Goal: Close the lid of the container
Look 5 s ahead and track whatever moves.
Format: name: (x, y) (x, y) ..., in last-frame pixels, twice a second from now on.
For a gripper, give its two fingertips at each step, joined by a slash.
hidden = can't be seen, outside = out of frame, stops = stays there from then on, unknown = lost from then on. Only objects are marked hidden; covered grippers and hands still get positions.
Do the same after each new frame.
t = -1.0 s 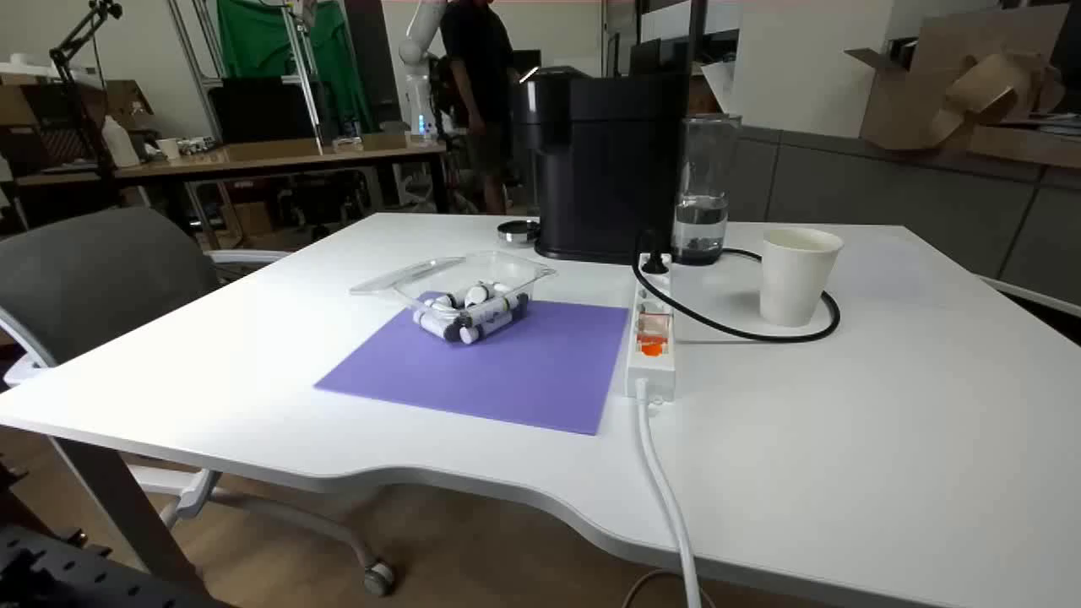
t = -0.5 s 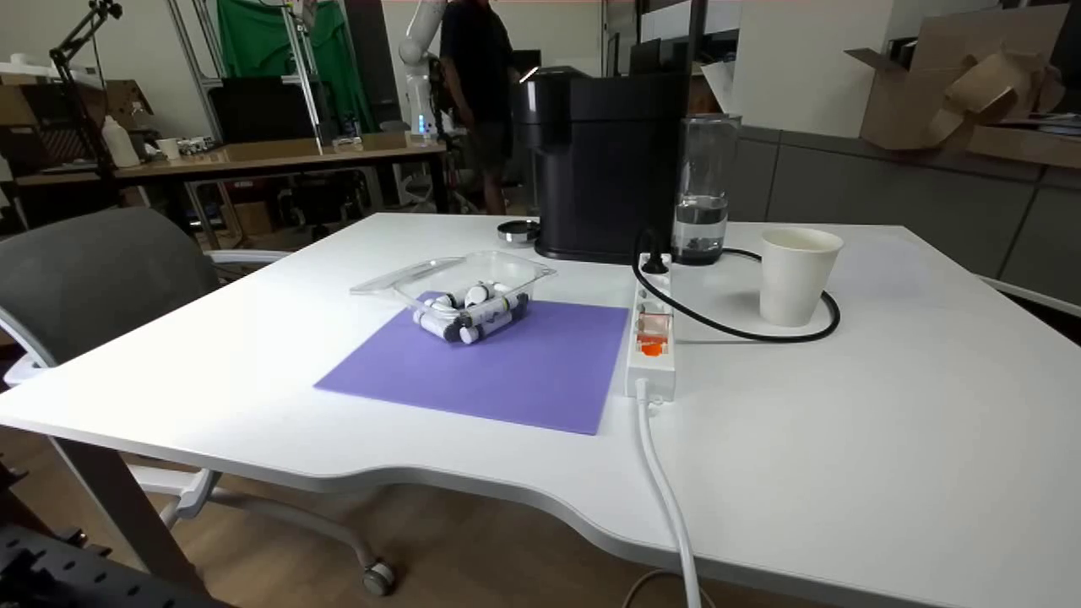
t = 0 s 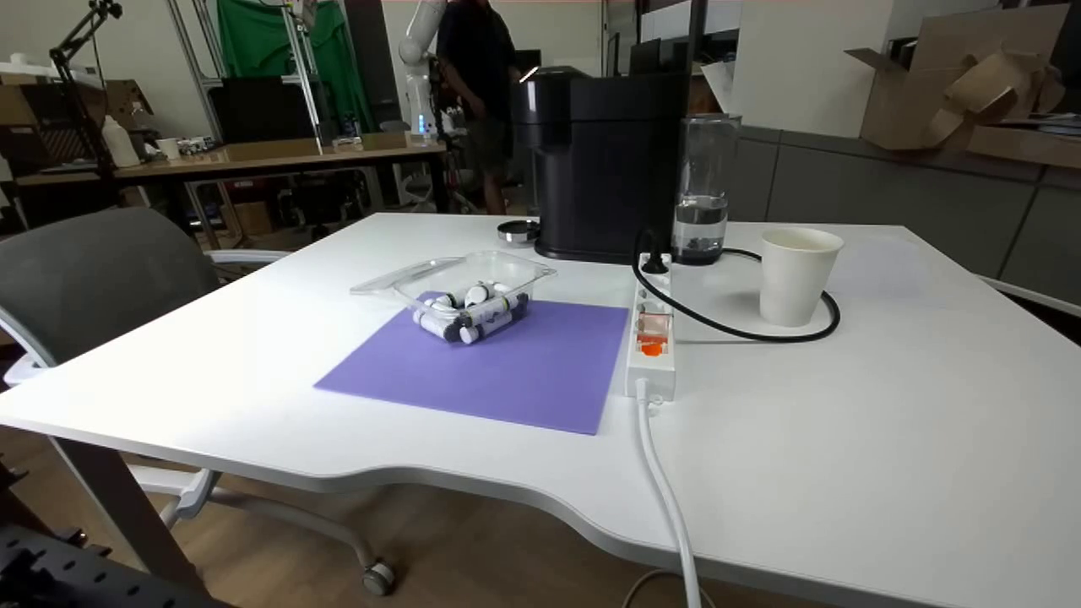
black two-finger robot gripper: outside outside (314, 79)/(422, 54) (342, 120)/(443, 88) (346, 195)/(428, 159) (349, 234)/(421, 195) (346, 236)/(413, 193) (340, 249)/(393, 196) (339, 268)/(384, 213) (351, 296)/(390, 239) (364, 304)/(392, 248)

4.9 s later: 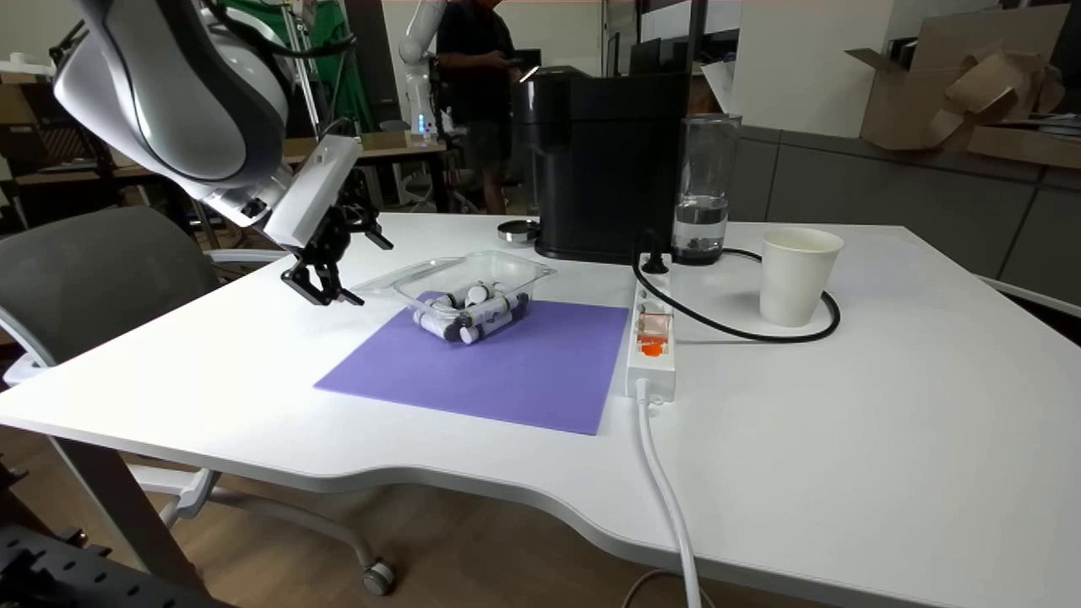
clear plastic hinged container lid: (409, 274) (410, 274) (413, 262) (417, 244) (420, 227) (427, 217) (434, 208) (454, 236) (471, 267) stops
black two-finger robot gripper: (361, 304)/(392, 248) (372, 303)/(393, 246) (380, 290)/(399, 232) (387, 272)/(407, 214) (394, 254)/(414, 195) (404, 236)/(431, 177) (414, 218)/(448, 160) (432, 225)/(475, 172) (443, 241)/(499, 200) (435, 244)/(508, 221) (432, 228)/(513, 206)

